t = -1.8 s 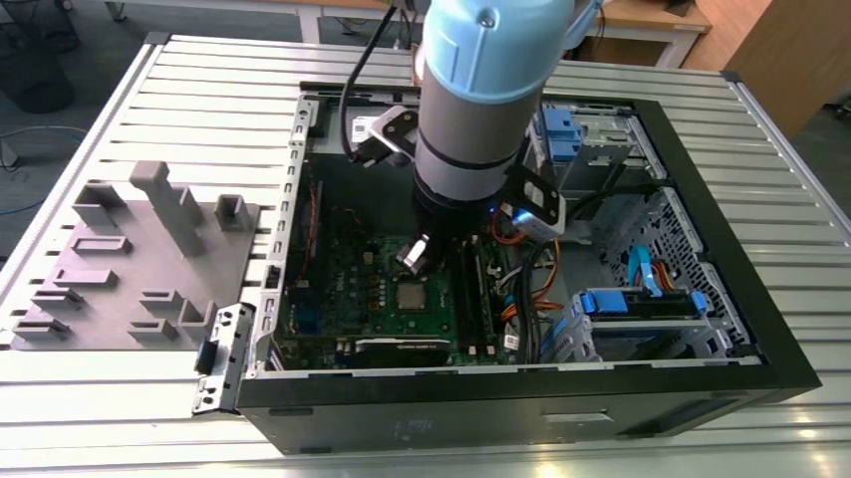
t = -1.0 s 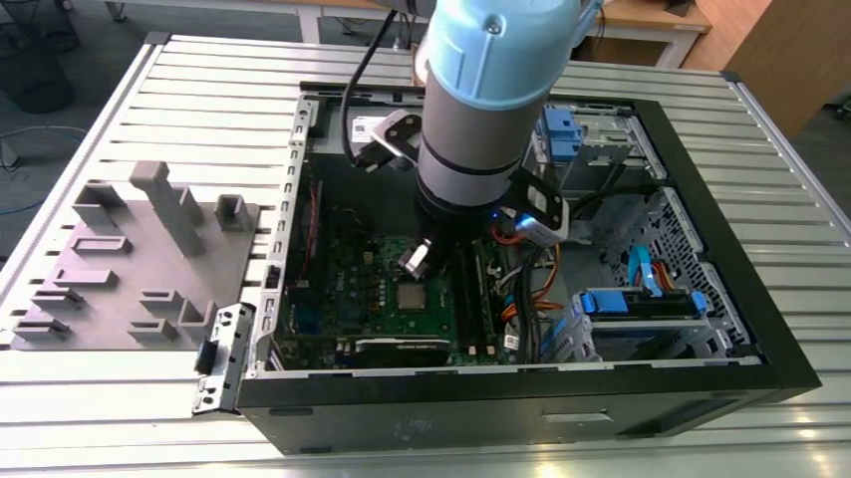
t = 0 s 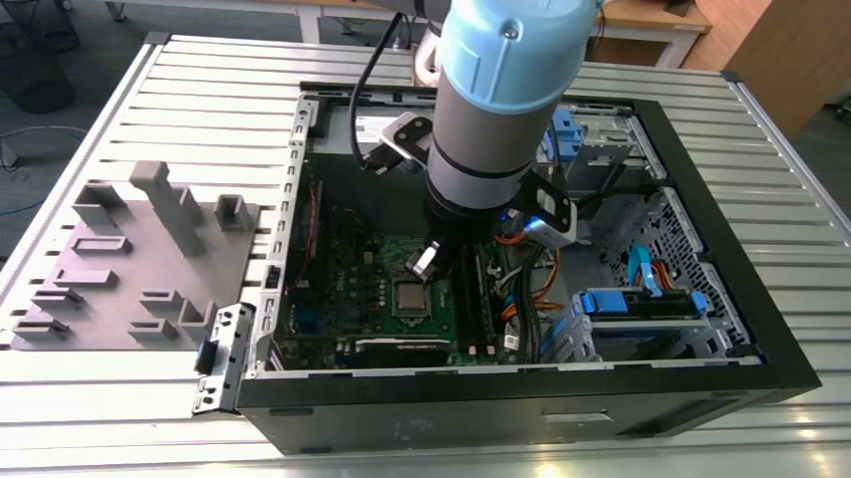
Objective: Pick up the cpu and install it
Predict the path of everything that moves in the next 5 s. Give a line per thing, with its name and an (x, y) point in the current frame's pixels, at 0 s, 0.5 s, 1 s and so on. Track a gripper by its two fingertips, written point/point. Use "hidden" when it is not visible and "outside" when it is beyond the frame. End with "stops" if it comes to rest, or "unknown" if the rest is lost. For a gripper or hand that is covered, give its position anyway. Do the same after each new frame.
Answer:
gripper: (452, 274)/(452, 274) (452, 274)/(452, 274) (452, 269)/(451, 269) (451, 265)/(451, 265) (451, 261)/(450, 261) (450, 257)/(450, 257) (450, 253)/(449, 254) (450, 251)/(449, 252) (448, 252)/(448, 252) (445, 257)/(445, 257) (442, 263)/(442, 263)

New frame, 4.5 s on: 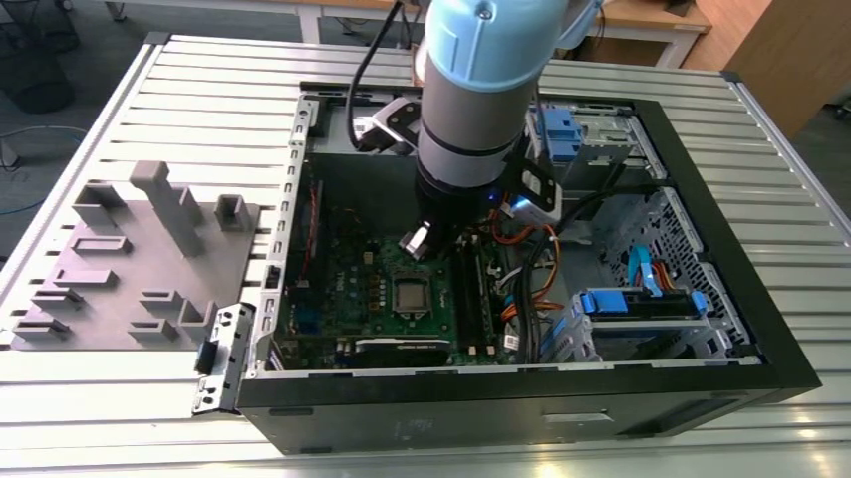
gripper: (445, 257)/(445, 257) (442, 263)/(442, 263) (440, 267)/(440, 267) (440, 267)/(439, 267) (440, 267)/(439, 267) (440, 267)/(439, 267) (440, 263)/(440, 264) (439, 265)/(438, 265) (435, 269)/(435, 269) (433, 274)/(432, 275) (431, 279)/(431, 280)

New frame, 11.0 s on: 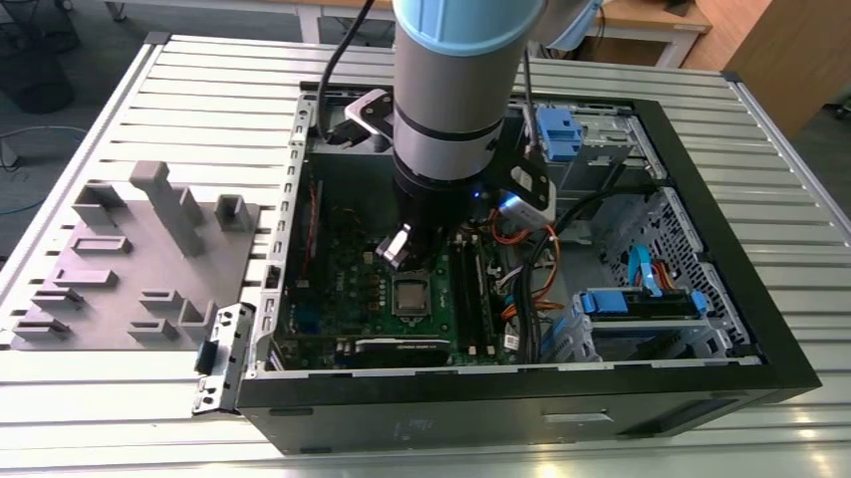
gripper: (431, 269)/(431, 270) (435, 269)/(435, 270) (441, 269)/(440, 270) (443, 269)/(443, 270) (444, 269)/(444, 270) (446, 269)/(446, 270) stops

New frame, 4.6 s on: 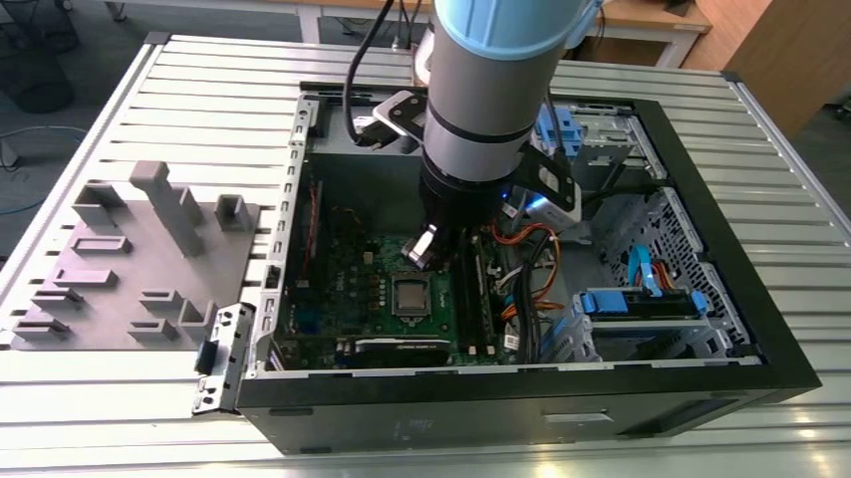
gripper: (451, 269)/(450, 270) (451, 269)/(451, 269) (452, 269)/(451, 269) (452, 268)/(451, 269) (454, 267)/(454, 267) (457, 264)/(457, 264) (458, 258)/(458, 258) stops

